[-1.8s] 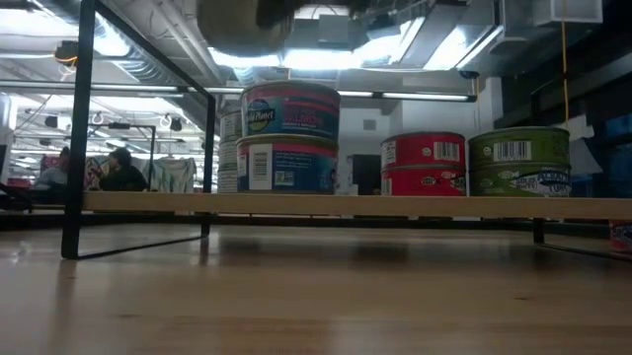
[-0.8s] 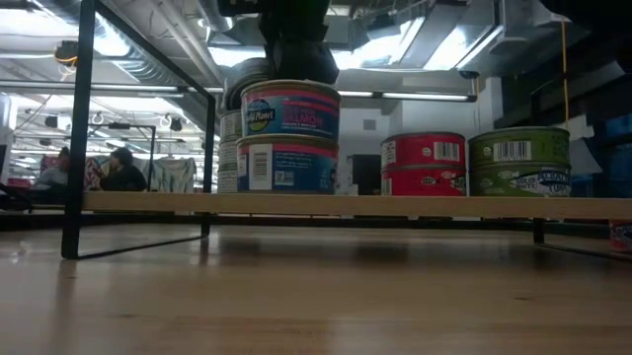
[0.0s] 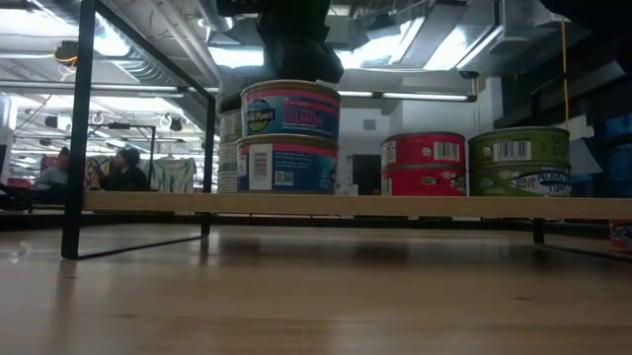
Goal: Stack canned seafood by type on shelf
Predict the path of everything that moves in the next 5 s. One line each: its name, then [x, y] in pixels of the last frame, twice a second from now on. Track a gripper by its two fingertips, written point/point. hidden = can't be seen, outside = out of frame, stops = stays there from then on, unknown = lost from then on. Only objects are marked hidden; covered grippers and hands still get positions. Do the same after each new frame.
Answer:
right gripper: [264, 105]/[270, 78] [265, 105]/[274, 82] [266, 105]/[276, 84] [267, 105]/[278, 85] [267, 105]/[278, 86] [268, 100]/[283, 92] [274, 85]/[291, 90] [281, 70]/[295, 79] outside outside outside

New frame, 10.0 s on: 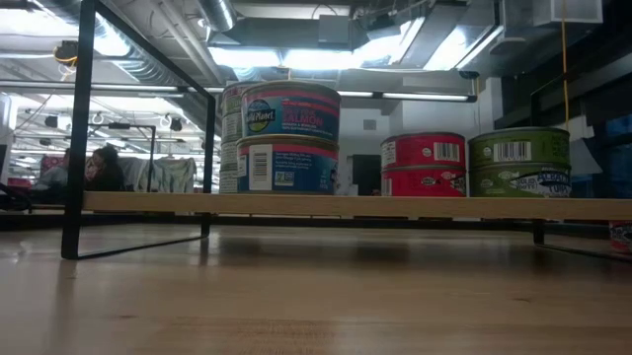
blue salmon can: hidden hidden hidden hidden hidden [296, 30] [300, 48] [304, 48] [308, 46] stops
right gripper: outside outside outside outside outside [295, 59]/[289, 3] [308, 78]/[296, 10] [311, 80]/[292, 12] [315, 79]/[295, 9] stops
left gripper: outside outside outside outside outside outside outside [269, 21]/[286, 0] [264, 35]/[286, 0] [260, 45]/[286, 0] outside

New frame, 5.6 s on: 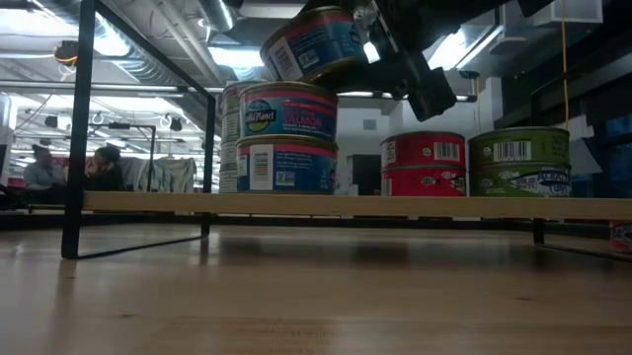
blue salmon can: [314, 49] [312, 48] [311, 47] [312, 49] [313, 51] [310, 53] [309, 57] [309, 58] [308, 57] [300, 52] [296, 54]
right gripper: [317, 84]/[299, 13] [315, 83]/[296, 10] [314, 82]/[294, 8] [314, 81]/[294, 8] [314, 81]/[294, 9] [308, 70]/[289, 8] [305, 70]/[283, 10] [304, 73]/[281, 12] [305, 69]/[281, 9] [297, 46]/[275, 2] [302, 54]/[276, 4]
left gripper: outside outside outside outside [328, 17]/[334, 0] [302, 13]/[314, 0] outside outside outside outside [298, 10]/[316, 0]

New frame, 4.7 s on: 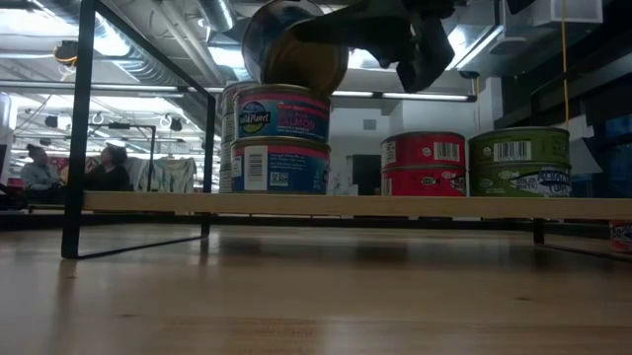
blue salmon can: [295, 49] [297, 57] [297, 60] [299, 63] [301, 65] [319, 98] [363, 170] stops
blue salmon can: [282, 113] [276, 116] [275, 117] [274, 117] [274, 117] [271, 118] stops
blue salmon can: [280, 167] [275, 168] [273, 168] [272, 168] [271, 168] [268, 168] stops
right gripper: [291, 33]/[271, 0] [309, 69]/[280, 6] [309, 75]/[283, 12] [308, 71]/[281, 9] [307, 68]/[279, 6] [308, 69]/[280, 10] [309, 72]/[280, 12] [308, 65]/[282, 2] outside outside outside
left gripper: outside [298, 10]/[316, 0] [302, 8]/[318, 0] [303, 21]/[319, 0] [304, 34]/[321, 0] [287, 26]/[286, 0] [274, 8]/[262, 0] outside outside outside outside

